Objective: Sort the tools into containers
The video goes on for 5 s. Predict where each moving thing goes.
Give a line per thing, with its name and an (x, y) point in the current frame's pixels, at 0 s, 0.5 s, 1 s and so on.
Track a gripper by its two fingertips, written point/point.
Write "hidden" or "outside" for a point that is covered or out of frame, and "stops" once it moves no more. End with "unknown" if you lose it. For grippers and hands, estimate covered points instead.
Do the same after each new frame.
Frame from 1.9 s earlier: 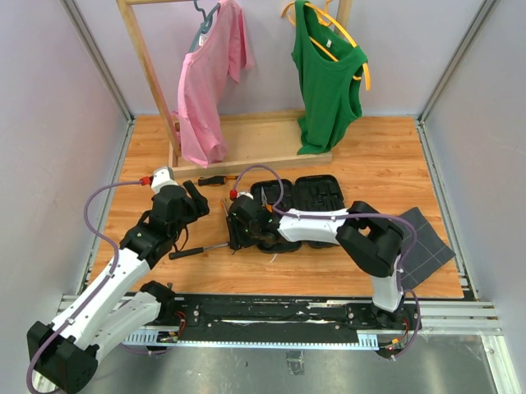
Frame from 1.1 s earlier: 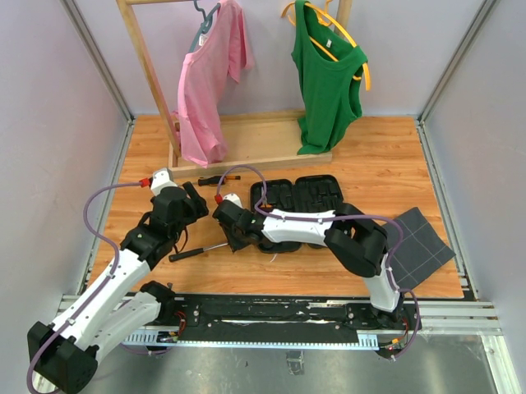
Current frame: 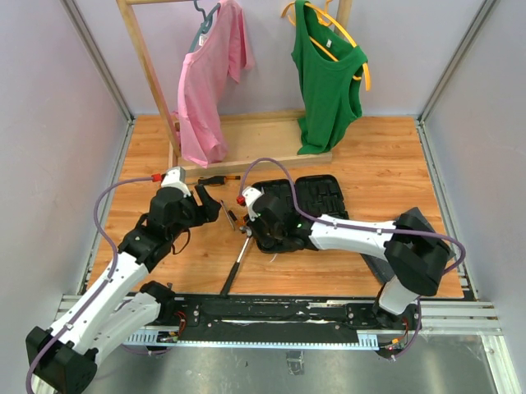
claw hammer: (237, 263) (251, 250) (250, 248) (251, 248) (257, 243) (266, 236) (276, 232) (280, 228) (281, 221) (281, 217) (277, 212)
robot's left gripper: (199, 208)/(219, 203) (220, 221)/(237, 219) (222, 220)/(239, 218) (223, 220)/(239, 218) (226, 219)/(242, 218) (247, 226)/(261, 230) (266, 237)/(276, 245) (271, 236)/(279, 244) (276, 245)/(279, 248) (276, 241)/(278, 242) (269, 231)/(271, 232)
robot's right gripper: (253, 233)/(255, 231) (271, 224)/(273, 222) (272, 227)/(273, 226) (271, 228)/(273, 227) (275, 224)/(277, 223) (286, 210)/(288, 208) (295, 204)/(297, 202) (302, 202)/(303, 201) (303, 195)/(305, 194) (298, 198)/(307, 192) (301, 197)/(318, 189)

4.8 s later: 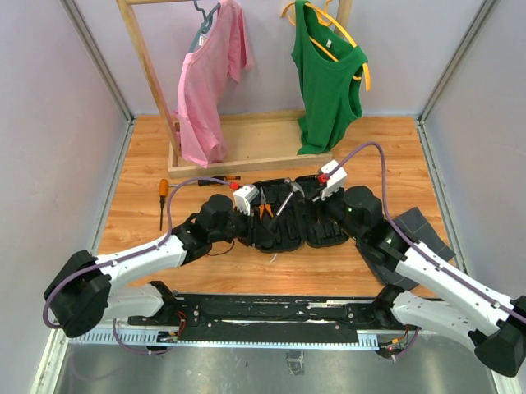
claw hammer: (279, 212) (273, 212) (269, 211) (266, 211) (265, 215) (263, 219) (263, 225) (272, 226) (283, 220) (295, 215) (294, 209)
robot's left gripper: (272, 235)/(274, 236) (265, 220)/(268, 221) (265, 216)/(268, 217) (265, 215)/(268, 216) (262, 221)/(265, 222) (259, 226)/(263, 227) (254, 236)/(257, 237) (249, 236)/(262, 241) (247, 236)/(262, 241) (248, 225)/(265, 229) (234, 205)/(252, 205)
robot's right gripper: (300, 200)/(315, 190) (295, 198)/(311, 196) (287, 195)/(301, 200) (278, 208)/(290, 219) (274, 203)/(282, 216) (266, 213)/(272, 222) (265, 217)/(266, 219) (268, 218)/(270, 219) (280, 208)/(282, 210) (297, 204)/(299, 204) (291, 189)/(294, 189)

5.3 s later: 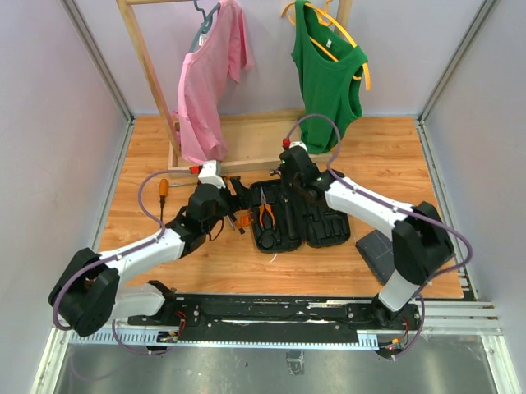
claw hammer: (287, 205) (284, 208) (282, 211) stops
robot's left gripper: (230, 191)/(250, 190) (221, 191)/(243, 187) (223, 194)/(244, 191) (224, 195)/(245, 191) (225, 194)/(246, 191) (226, 194)/(246, 191) (227, 194)/(247, 191) (229, 194)/(249, 192) (237, 193)/(255, 193) (239, 194)/(257, 194) (242, 194)/(258, 194)
robot's right gripper: (283, 191)/(285, 191) (279, 195)/(281, 194) (279, 201)/(282, 200) (276, 199)/(279, 199) (276, 200)/(279, 199) (275, 202)/(280, 201) (278, 200)/(285, 200) (285, 207)/(291, 206) (285, 219)/(291, 218) (280, 223)/(284, 222) (283, 225)/(285, 225)

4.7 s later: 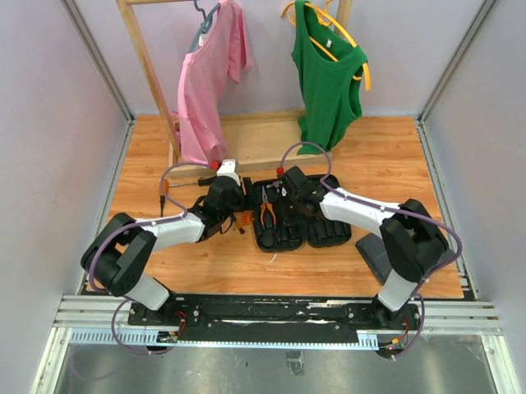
robot's left gripper: (240, 195)/(257, 195) (252, 185)/(267, 185) (270, 185)/(276, 185) (277, 181)/(280, 181) (278, 181)/(280, 181) (278, 183)/(279, 183) (279, 184)/(280, 184) (280, 184)/(280, 184) (276, 170)/(281, 171) (236, 191)/(242, 191) (219, 206)/(228, 204)
robot's right gripper: (281, 224)/(285, 223) (283, 226)/(285, 225) (282, 226)/(284, 226) (281, 226)/(283, 226) (281, 226)/(282, 226) (282, 226)/(283, 226) (281, 226)/(284, 226) (282, 228)/(286, 227) (288, 211)/(297, 209) (303, 218)/(320, 214) (308, 220)/(326, 216)

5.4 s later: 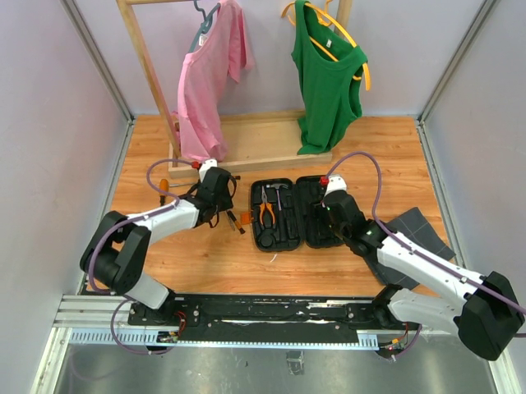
orange and silver utility knife: (228, 215) (224, 217) (220, 219) (218, 221) (220, 222) (222, 222) (223, 222) (222, 222) (222, 222) (220, 227) (228, 225)
small black and orange screwdriver: (235, 221) (230, 222) (225, 224) (222, 225) (225, 226) stops
robot's left gripper: (217, 202)/(227, 199) (218, 203)/(227, 201) (212, 208)/(222, 206) (213, 206)/(215, 205) (217, 206)/(221, 205) stops

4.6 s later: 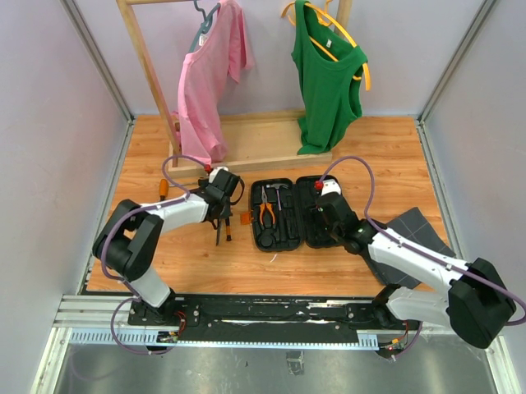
orange and silver utility knife: (219, 228) (231, 224) (250, 221) (267, 220) (271, 218) (270, 217) (279, 216) (289, 214) stops
robot's left gripper: (219, 212)/(221, 212) (223, 206)/(225, 206) (251, 200)/(253, 200) (270, 198)/(272, 197) (270, 196)/(272, 195) (265, 194)/(273, 192) (242, 183)/(258, 181) (232, 189)/(248, 187) stops
robot's right gripper: (307, 228)/(325, 224) (307, 224)/(325, 221) (287, 221)/(303, 219) (268, 216)/(280, 216) (265, 224)/(270, 224) (262, 225)/(263, 225) (272, 229)/(273, 229) (287, 223)/(287, 223) (289, 224)/(290, 225) stops

